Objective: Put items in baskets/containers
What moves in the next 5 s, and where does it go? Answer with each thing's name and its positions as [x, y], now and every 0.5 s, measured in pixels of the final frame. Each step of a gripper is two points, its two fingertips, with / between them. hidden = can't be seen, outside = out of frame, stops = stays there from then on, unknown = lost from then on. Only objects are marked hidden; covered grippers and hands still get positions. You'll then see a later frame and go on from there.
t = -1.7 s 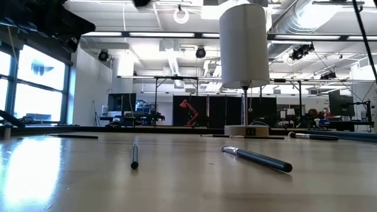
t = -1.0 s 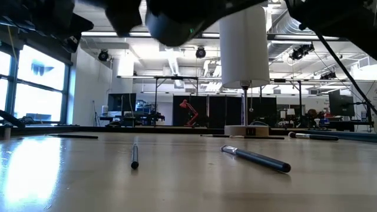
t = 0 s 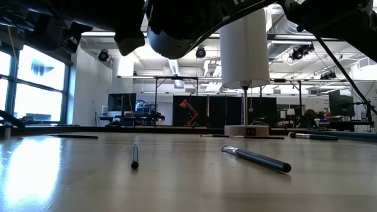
robot's left gripper: [92, 27]/[92, 27] [90, 26]/[90, 26] [90, 26]/[90, 26] [93, 61]/[91, 53] [92, 95]/[100, 89] [79, 112]/[93, 110] [57, 113]/[72, 114] [57, 112]/[70, 111] [46, 118]/[60, 119] [43, 131]/[57, 131] [41, 134]/[55, 134]
robot's right gripper: outside outside [135, 17]/[136, 18] [226, 88]/[226, 88] [300, 104]/[300, 104] [319, 104]/[319, 104] [318, 98]/[318, 98] [316, 97]/[316, 97] stops

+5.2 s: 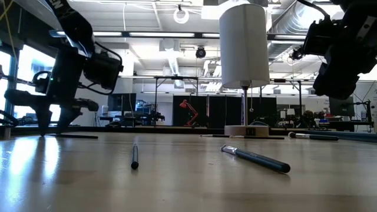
thin black makeup brush: [71, 136] [71, 136] [71, 136] [67, 136] [62, 136] [91, 130] [148, 97] [147, 68] [130, 41] [120, 25] hidden
robot's left gripper: [39, 133]/[53, 133] [38, 134]/[52, 133] [40, 135]/[54, 135] [43, 135]/[53, 135] [52, 135]/[53, 135] [105, 126]/[105, 126] [170, 92]/[170, 92] [208, 14]/[208, 14] outside outside outside
robot's right gripper: [316, 94]/[316, 94] [315, 92]/[315, 92] [312, 92]/[312, 92] [312, 92]/[312, 92] [311, 92]/[311, 92] [309, 91]/[309, 91] [303, 91]/[303, 91] [285, 72]/[285, 72] [269, 64]/[269, 64] [205, 63]/[205, 63] [161, 47]/[161, 47]

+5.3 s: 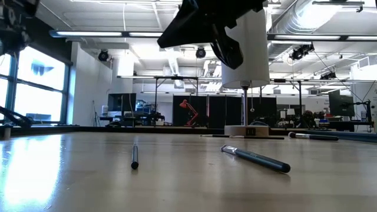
robot's left gripper: outside outside outside outside outside [108, 26]/[106, 17] [148, 71]/[150, 70] [137, 124]/[143, 121] [140, 130]/[154, 126] [138, 136]/[142, 136] [147, 141]/[152, 140]
robot's right gripper: [159, 43]/[159, 43] [159, 44]/[159, 44] [159, 42]/[159, 42] [158, 42]/[158, 42] [190, 68]/[190, 68] [261, 83]/[261, 83] [295, 89]/[295, 89] [310, 101]/[310, 101] [312, 102]/[312, 102] [316, 104]/[316, 104] [318, 105]/[318, 105]

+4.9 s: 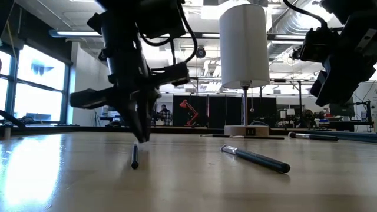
thin black makeup brush: [135, 155] [135, 155] [135, 155] [135, 155] [135, 155] [129, 156] [125, 156] [122, 156] [120, 156] [192, 127] [291, 68]
robot's left gripper: [143, 142]/[146, 141] [154, 139]/[167, 135] [174, 103]/[185, 99] [155, 126]/[170, 125] [131, 136]/[146, 137] [129, 141]/[145, 142] [114, 138]/[130, 141] [119, 154]/[136, 156] [136, 159]/[137, 159] [184, 141]/[184, 141] [315, 36]/[315, 36]
robot's right gripper: [318, 105]/[318, 105] [316, 106]/[316, 106] [316, 110]/[316, 110] [331, 111]/[331, 111] [337, 111]/[337, 111] [340, 111]/[340, 111] [340, 111]/[340, 111] [341, 111]/[341, 111] [341, 111]/[341, 111] [341, 111]/[341, 111] [335, 111]/[335, 111]

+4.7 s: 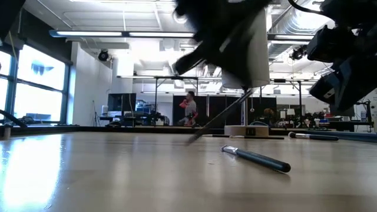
thin black makeup brush: [220, 116] [310, 44] [265, 13] [132, 11] [43, 27] hidden hidden hidden hidden hidden hidden
robot's left gripper: [253, 93]/[253, 93] outside outside outside outside outside outside outside outside outside outside
robot's right gripper: [339, 111]/[338, 111] [330, 109]/[330, 109] [314, 97]/[314, 97] [299, 94]/[299, 94] [279, 94]/[279, 94] [272, 106]/[272, 106] [268, 102]/[268, 102] [263, 102]/[263, 102] stops

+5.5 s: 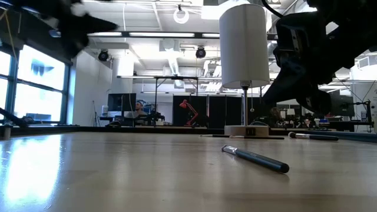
robot's left gripper: [119, 28]/[115, 2] [187, 52]/[193, 36] [217, 62]/[217, 61] [183, 79]/[183, 79] [154, 81]/[154, 81] [152, 79]/[152, 79] [151, 77]/[151, 77] [152, 76]/[152, 76] [152, 77]/[152, 77] [153, 75]/[153, 75] [136, 56]/[136, 56]
robot's right gripper: [262, 102]/[262, 102] [260, 102]/[260, 102] [259, 100]/[259, 101] [263, 93]/[263, 93] [329, 101]/[329, 101] outside outside outside outside [267, 75]/[267, 75] [170, 17]/[170, 17]

